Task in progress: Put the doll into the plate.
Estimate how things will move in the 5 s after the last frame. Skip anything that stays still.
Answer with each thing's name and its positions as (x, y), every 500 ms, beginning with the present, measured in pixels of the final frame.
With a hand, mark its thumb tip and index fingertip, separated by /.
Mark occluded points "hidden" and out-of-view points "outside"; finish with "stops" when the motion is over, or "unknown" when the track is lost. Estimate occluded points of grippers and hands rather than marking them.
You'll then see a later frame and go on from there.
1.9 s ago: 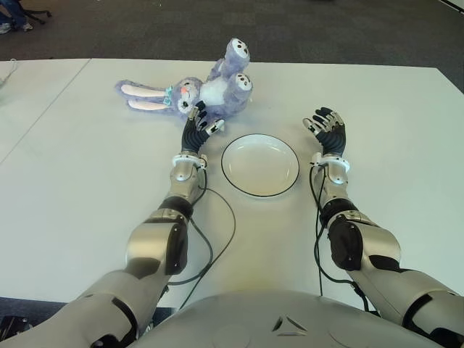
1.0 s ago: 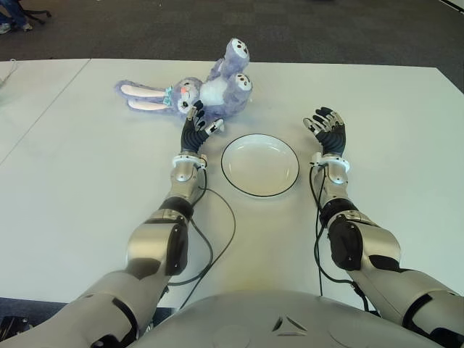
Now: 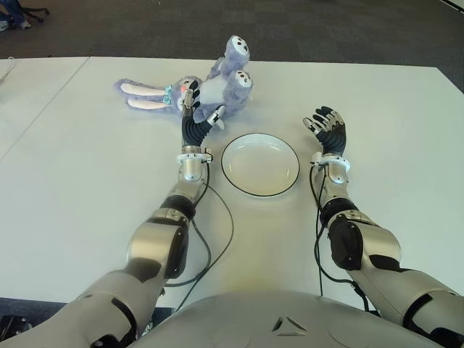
purple plush bunny: (202, 91) (202, 91) (202, 91) (202, 91) (202, 91) (200, 92) (195, 92) (190, 94) (188, 93) stops
left robot hand: (223, 107)/(196, 81) (237, 89)/(211, 48) (251, 72)/(226, 14) (255, 67)/(251, 10) (256, 92)/(265, 45) (247, 117)/(262, 79) (232, 137)/(245, 105) (223, 149)/(239, 117) (224, 149)/(238, 116) (224, 145)/(240, 115) (220, 138)/(235, 114)

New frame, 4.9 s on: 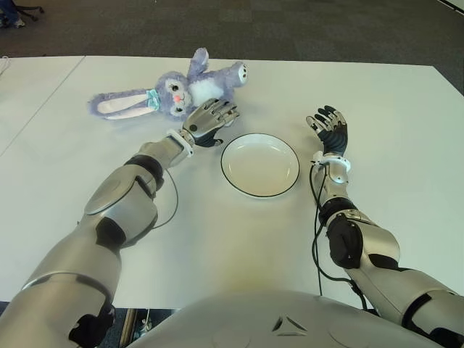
purple plush bunny: (188, 93) (177, 88) (172, 85) (167, 83) (168, 84) (180, 93) (192, 103) (197, 107) stops
left robot hand: (223, 141)/(239, 115) (212, 127)/(220, 109) (206, 123)/(216, 107) (202, 119)/(211, 104) (200, 118)/(209, 104) (204, 128)/(216, 114) (209, 139)/(224, 124) (209, 145)/(227, 130) (208, 150)/(227, 133) (207, 154)/(227, 137) (202, 117)/(224, 94)

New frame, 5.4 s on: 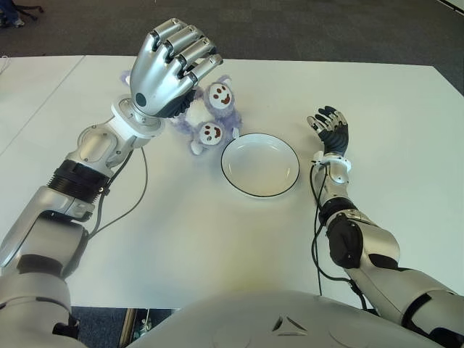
purple plush bunny: (197, 110) (197, 110) (197, 110) (197, 110) (198, 111) (200, 112) (206, 112) (214, 114) (217, 114) (212, 114) (206, 112)
white plate with dark rim: (260, 165) (260, 165) (260, 165) (260, 165) (260, 165) (260, 165) (261, 166) (268, 170) stops
left robot hand: (198, 88)/(221, 60) (202, 83)/(213, 52) (201, 92)/(198, 45) (206, 110)/(204, 59) (215, 121)/(218, 79) (225, 127)/(225, 95) (237, 129)/(231, 101) (246, 131)/(241, 103) (249, 134)/(243, 105) (240, 134)/(237, 104) (228, 133)/(230, 103)
right robot hand: (308, 117)/(316, 115) (308, 117)/(316, 115) (308, 117)/(316, 115) (309, 117)/(316, 115) (311, 117)/(317, 114) (315, 117)/(319, 112) (318, 117)/(321, 111) stops

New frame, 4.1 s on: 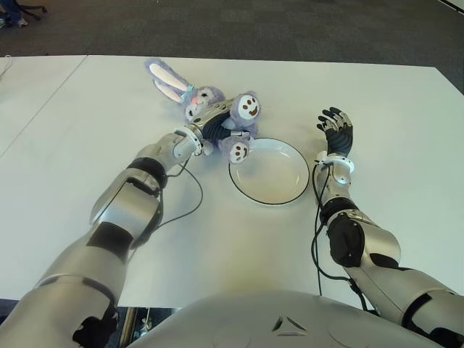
purple plush bunny: (217, 115) (211, 113) (204, 112) (198, 111) (188, 85) (213, 57) (251, 60) (280, 78) (289, 120) (278, 147) (265, 152)
left robot hand: (249, 135)/(243, 105) (237, 134)/(236, 104) (226, 133)/(228, 103) (215, 132)/(222, 102) (203, 107)/(211, 73) (214, 90)/(236, 57) (241, 98)/(273, 70) (265, 113)/(301, 91) (275, 138)/(311, 125) (263, 162)/(297, 155) (248, 174)/(280, 167)

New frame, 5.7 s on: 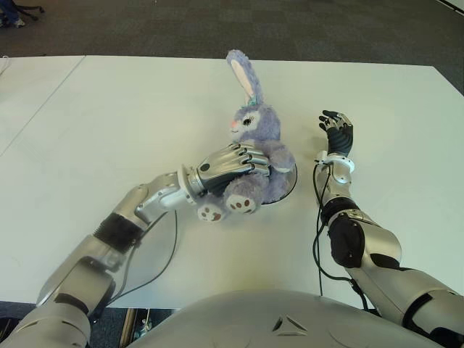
left robot hand: (236, 181)/(269, 173) (239, 182)/(271, 171) (242, 183)/(274, 168) (244, 184)/(277, 164) (246, 184)/(280, 153) (255, 192)/(281, 138) (250, 172)/(265, 102) (238, 159)/(253, 84) (225, 149)/(243, 72) (217, 143)/(237, 64) (216, 132)/(233, 61)

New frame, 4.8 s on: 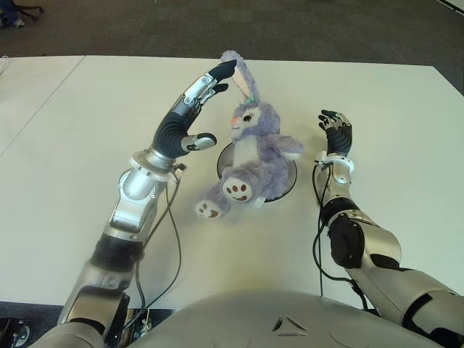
left robot hand: (216, 140)/(236, 62) (217, 120)/(228, 61) (203, 99)/(201, 67) (174, 97)/(162, 88) (165, 102)/(150, 100) (176, 104)/(161, 102) (200, 107)/(187, 101) stops

